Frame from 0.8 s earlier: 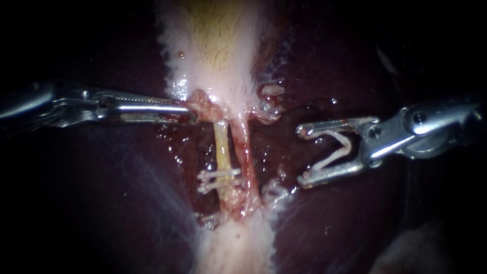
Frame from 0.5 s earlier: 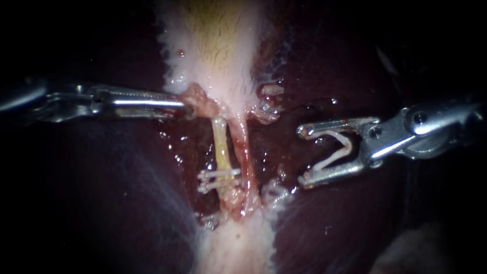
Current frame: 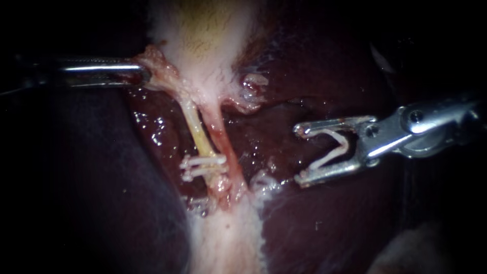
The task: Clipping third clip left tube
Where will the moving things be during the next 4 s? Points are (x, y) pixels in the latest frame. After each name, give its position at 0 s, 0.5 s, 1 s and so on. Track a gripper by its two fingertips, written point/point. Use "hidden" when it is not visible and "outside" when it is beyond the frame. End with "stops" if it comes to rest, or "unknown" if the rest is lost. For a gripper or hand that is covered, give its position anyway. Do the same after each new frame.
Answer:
white surgical clip: (327, 149) (269, 145) (247, 144) (224, 141) (202, 132) (197, 128) (196, 124) (199, 122) (202, 121)
left gripper: (150, 72)/(148, 80) (160, 87)/(158, 97) (161, 90)/(160, 99) stops
right gripper: (294, 129)/(295, 180) (237, 127)/(231, 174) (222, 126)/(209, 171) (205, 124)/(188, 166) (183, 117)/(173, 155) (173, 113)/(163, 151) (168, 111)/(159, 146) (170, 115)/(165, 139) (171, 121)/(170, 133)

